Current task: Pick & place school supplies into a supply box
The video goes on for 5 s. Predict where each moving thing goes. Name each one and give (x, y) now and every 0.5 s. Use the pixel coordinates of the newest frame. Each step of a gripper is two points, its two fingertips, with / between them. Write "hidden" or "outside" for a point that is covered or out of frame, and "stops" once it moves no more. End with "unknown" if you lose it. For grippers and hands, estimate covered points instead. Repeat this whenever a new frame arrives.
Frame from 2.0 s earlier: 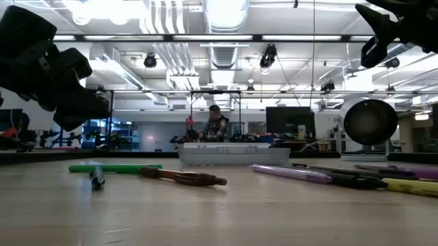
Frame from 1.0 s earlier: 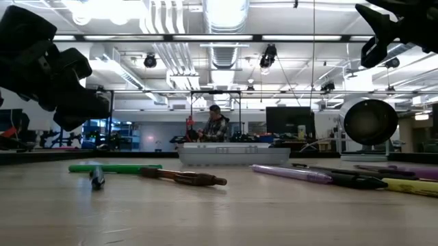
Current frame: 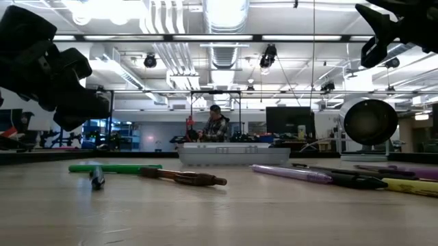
gray plastic tray: (234, 156) (234, 156) (234, 156) (234, 156) (234, 156) (234, 156) (234, 156) (234, 156) (233, 154) (221, 146) (183, 137)
translucent white supply box: (227, 152) (227, 152) (227, 152) (227, 152) (227, 152) (227, 152) (227, 152) (227, 152) (227, 152) (229, 149) (232, 146)
robot's left gripper: (103, 124)/(101, 119) (110, 112)/(111, 103) (123, 90)/(124, 80) (123, 89)/(124, 80) (123, 90)/(124, 81) (124, 106)/(126, 96) (129, 106)/(132, 97) (127, 113)/(130, 104) stops
robot's right gripper: outside/(355, 6) (344, 17)/(341, 23) (330, 8)/(328, 15) (298, 18)/(298, 25) (289, 62)/(294, 70) (261, 89)/(266, 91) (243, 119)/(242, 117) (230, 136)/(228, 132) (228, 151)/(228, 147) (235, 157)/(238, 156) (202, 135)/(206, 137)

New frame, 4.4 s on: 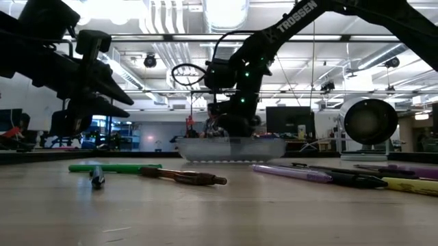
gray plastic tray: (231, 149) (185, 135) (177, 146) (170, 156) (170, 156) (170, 156) (170, 156) (170, 156) (170, 156) (166, 156) (161, 156)
translucent white supply box: (228, 150) (233, 145) (228, 148) (222, 152) (222, 152) (222, 152) (222, 152) (222, 152) (222, 152) (236, 152) (236, 154)
robot's left gripper: (127, 114)/(130, 104) (127, 114)/(130, 104) (127, 114)/(130, 104) (128, 112)/(131, 103) (126, 117)/(130, 108) (109, 135)/(114, 126) (100, 149)/(107, 143) (97, 159)/(105, 154) (113, 162)/(120, 157) (130, 158)/(137, 154) (148, 145)/(154, 143)
robot's right gripper: (234, 157)/(237, 155) (207, 141)/(210, 142) (201, 128)/(209, 133) (246, 128)/(240, 125) (231, 142)/(226, 138) (211, 133)/(208, 129) (242, 132)/(247, 131) (239, 137)/(242, 137) (233, 146)/(235, 146) (218, 150)/(220, 151) (189, 128)/(192, 130)

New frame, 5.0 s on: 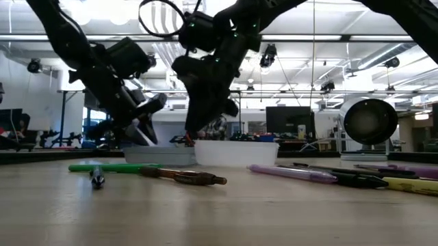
translucent white supply box: (236, 154) (236, 154) (236, 154) (235, 154) (232, 154) (230, 154) (224, 155) (216, 155) (210, 155) (206, 155) (206, 155)
translucent lilac pen: (293, 174) (293, 174) (293, 174) (289, 174) (283, 175) (276, 175) stops
robot's left gripper: (148, 145)/(154, 143) (117, 135)/(123, 130) (107, 134)/(114, 127) (122, 153)/(130, 147) (137, 159)/(145, 154) (133, 158)/(141, 155) (134, 145)/(141, 141) (123, 158)/(131, 155) (120, 160)/(127, 158) (129, 135)/(135, 131) (130, 114)/(135, 109)
robot's right gripper: (189, 128)/(192, 130) (257, 123)/(258, 123) (310, 135)/(312, 135) (317, 157)/(320, 157) (276, 147)/(280, 149) (275, 138)/(276, 139) (285, 144)/(288, 143) (273, 160)/(277, 161) (256, 153)/(260, 155) (303, 125)/(308, 126) (385, 146)/(403, 145)

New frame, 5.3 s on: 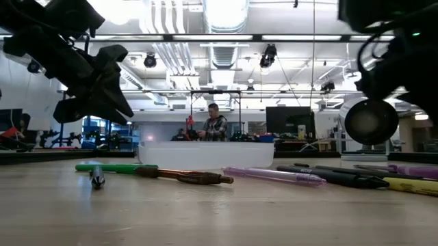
purple-handled scissors: (405, 172) (405, 172) (403, 171) (378, 159) (288, 108) (232, 108) (212, 128) hidden hidden hidden hidden
robot's left gripper: (125, 121)/(130, 115) (125, 122)/(129, 116) (123, 124)/(128, 118) (123, 123)/(128, 118) (123, 124)/(128, 118) (122, 103)/(127, 96) (115, 74)/(118, 66) (115, 76)/(118, 68) (108, 87)/(112, 80) (105, 95)/(109, 88) (105, 97)/(109, 90)
robot's right gripper: outside outside outside outside (311, 107)/(312, 107) (252, 117)/(251, 116) (237, 148)/(235, 148) (235, 146)/(231, 144) (280, 110)/(283, 113) (337, 137)/(349, 140) (343, 169)/(357, 167)

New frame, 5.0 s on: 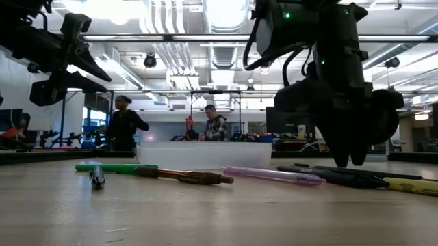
orange pencil: (383, 176) (383, 176) (380, 172) (248, 79) (211, 109) (188, 127) hidden hidden hidden hidden hidden
robot's left gripper: (105, 97)/(109, 90) (105, 97)/(109, 90) (105, 97)/(109, 91) (105, 97)/(109, 90) (105, 97)/(110, 90) (105, 97)/(110, 90) (105, 97)/(109, 90) (105, 97)/(109, 90) (107, 91)/(110, 83) (91, 112)/(87, 105) (114, 128)/(107, 125)
robot's right gripper: (343, 169)/(357, 167) (353, 180)/(363, 179) (340, 170)/(340, 170) (230, 74)/(230, 74) (196, 118)/(196, 118) (179, 133)/(179, 133) (179, 139)/(179, 139) (185, 146)/(183, 145) (192, 113)/(191, 113) (236, 82)/(236, 84) (303, 92)/(304, 94)

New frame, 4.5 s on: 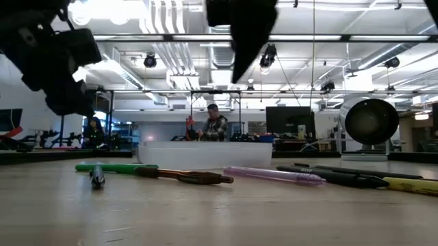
green pen: (117, 169) (117, 169) (117, 169) (114, 151) (111, 132) (162, 99) (201, 130) (196, 142) hidden hidden hidden
robot's left gripper: (91, 112)/(87, 105) (114, 128)/(107, 125) (128, 164)/(117, 167) (106, 170)/(99, 172) (97, 157)/(96, 157) (159, 102)/(159, 101) (200, 134)/(200, 134) (193, 142)/(195, 141) (197, 101)/(199, 99) (87, 94)/(69, 89) (101, 136)/(68, 138)
robot's right gripper: (236, 82)/(236, 84) (303, 92)/(304, 94) (346, 110)/(341, 107) (356, 117)/(352, 112) (349, 113)/(346, 108) (337, 100)/(340, 98) (349, 94)/(354, 94) (339, 90)/(345, 89) (339, 90)/(345, 90) (325, 85)/(329, 86) (330, 86)/(335, 89)

